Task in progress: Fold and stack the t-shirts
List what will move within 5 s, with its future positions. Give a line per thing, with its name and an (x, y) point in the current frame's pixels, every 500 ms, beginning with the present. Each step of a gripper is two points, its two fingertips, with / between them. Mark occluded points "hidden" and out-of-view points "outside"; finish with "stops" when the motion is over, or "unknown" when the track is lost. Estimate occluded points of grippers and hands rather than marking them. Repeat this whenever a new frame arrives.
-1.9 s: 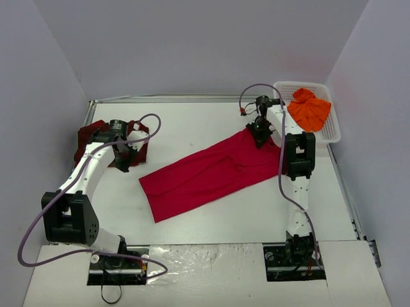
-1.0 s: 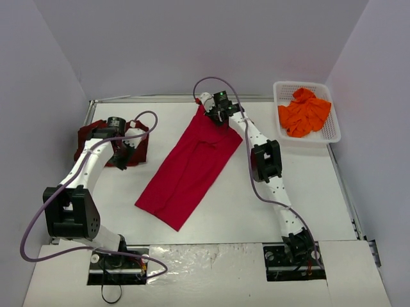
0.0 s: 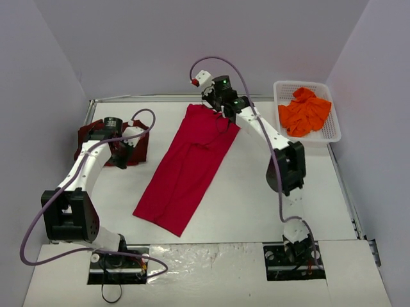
bright red t-shirt: (187, 168) (187, 168) (187, 168) (187, 168) (187, 168) (187, 168) (187, 168) (193, 172) (201, 171) (209, 169) (211, 166)
left gripper: (123, 169)/(126, 168) (121, 169)/(123, 168) (108, 173)/(110, 172) (103, 175)/(106, 174) (102, 175)/(105, 174) (102, 175)/(105, 174) (103, 176)/(106, 174) (104, 176)/(107, 175) (109, 175)/(111, 174) (114, 174)/(116, 173) (125, 166)/(127, 164)
right gripper: (216, 114)/(225, 119) (214, 152)/(223, 155) (201, 180)/(208, 181) (199, 194)/(203, 196) (194, 200)/(198, 201) (188, 200)/(192, 201) (186, 204)/(189, 204) (195, 209)/(197, 209) (211, 206)/(213, 206) (227, 200)/(230, 200) (230, 196)/(233, 196)

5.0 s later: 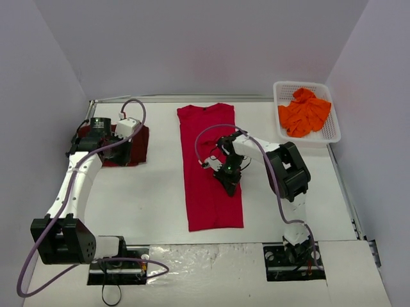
bright red t-shirt: (211, 166) (211, 166) (211, 166) (211, 166) (211, 166) (211, 162) (206, 153) (205, 144) stops
left gripper: (125, 166)/(127, 164) (151, 152)/(160, 148) (176, 170)/(186, 166) (186, 176)/(194, 173) (190, 180)/(196, 179) (194, 175)/(197, 175) (191, 162)/(194, 161) (190, 151)/(192, 150) (190, 147)/(194, 145) (185, 146)/(192, 138) (179, 171)/(194, 164)
right gripper: (230, 196)/(233, 196) (229, 165)/(233, 165) (226, 154)/(231, 154) (227, 154)/(232, 154) (229, 153)/(233, 153) (228, 149)/(231, 149) (223, 142)/(226, 142) (222, 132)/(224, 132) (222, 124)/(225, 128) (222, 114)/(227, 131) (233, 124)/(239, 146)

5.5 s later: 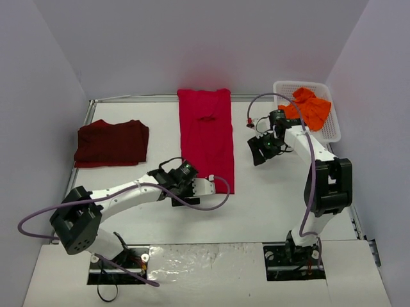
left gripper: (174, 205)/(199, 203) (179, 210)/(204, 208) (184, 205)/(206, 204) (186, 203)/(205, 202) (186, 202)/(196, 202) (185, 201)/(192, 202) (185, 200)/(189, 201) (180, 197)/(183, 197) (176, 197)/(179, 196) (181, 195)/(183, 195) (185, 196)/(188, 196)
right gripper: (249, 141)/(256, 165) (255, 139)/(260, 162) (254, 139)/(259, 163) (254, 139)/(259, 164) (253, 139)/(258, 163) (252, 139)/(258, 164) (251, 140)/(257, 165) (247, 143)/(253, 167) (239, 155)/(245, 177) (237, 172)/(246, 185) (229, 186)/(245, 196)

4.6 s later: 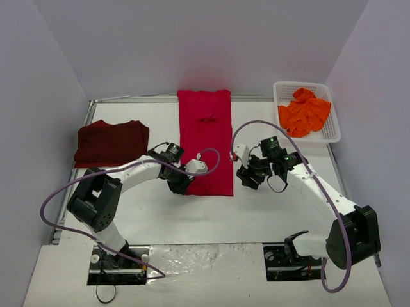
bright red t-shirt: (206, 143) (206, 144) (206, 144) (206, 144) (206, 144) (206, 145) (207, 147) (208, 150) (208, 154) stops
left gripper: (181, 194)/(184, 194) (186, 196)/(188, 196) (183, 195)/(186, 195) (183, 195)/(185, 195) (182, 195)/(184, 195) (181, 196)/(184, 196) (182, 198)/(184, 198) (181, 202)/(184, 202) (180, 209)/(183, 208) (180, 211)/(183, 209) (180, 204)/(183, 203)
right gripper: (237, 174)/(247, 186) (228, 188)/(245, 197) (223, 193)/(242, 200) (219, 195)/(239, 201) (225, 193)/(233, 194) (227, 192)/(231, 193) (231, 194)/(234, 195) (236, 197)/(238, 198) (237, 202)/(240, 203) (238, 199)/(241, 201) (237, 189)/(240, 191)

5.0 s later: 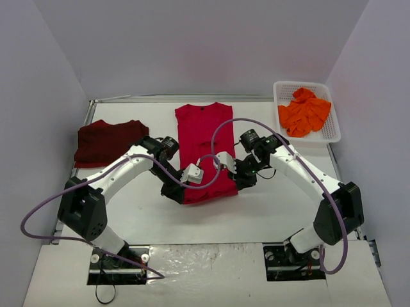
bright red t-shirt: (207, 153) (207, 150) (207, 148) (207, 147) (208, 145) (207, 143) stops
left gripper: (180, 204)/(183, 203) (181, 195)/(184, 193) (180, 183)/(183, 181) (181, 171)/(183, 169) (182, 158)/(185, 157) (182, 148)/(185, 147) (182, 149)/(187, 146) (181, 151)/(191, 138) (183, 157)/(193, 138) (182, 168)/(195, 154) (177, 181)/(199, 177)
right gripper: (237, 189)/(240, 190) (235, 179)/(237, 180) (233, 165)/(235, 167) (231, 157)/(234, 158) (232, 148)/(234, 149) (230, 140)/(232, 141) (228, 138)/(232, 141) (224, 129)/(231, 139) (223, 126)/(231, 140) (227, 133)/(234, 149) (232, 143)/(240, 161)

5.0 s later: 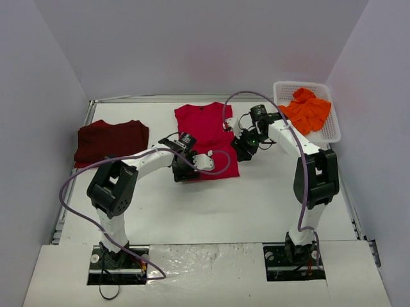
left gripper: (177, 181)/(199, 177) (178, 181)/(200, 177) (177, 184)/(200, 180) (178, 185)/(197, 182) (179, 183)/(189, 180) (180, 182)/(183, 180) (181, 184)/(183, 184) stops
right gripper: (232, 143)/(240, 161) (232, 142)/(240, 161) (236, 141)/(244, 160) (237, 142)/(245, 162) (238, 146)/(246, 165) (240, 153)/(247, 170) (239, 165)/(247, 177) (232, 171)/(245, 179) (228, 176)/(244, 184) (227, 179)/(240, 184) (229, 181)/(234, 182)

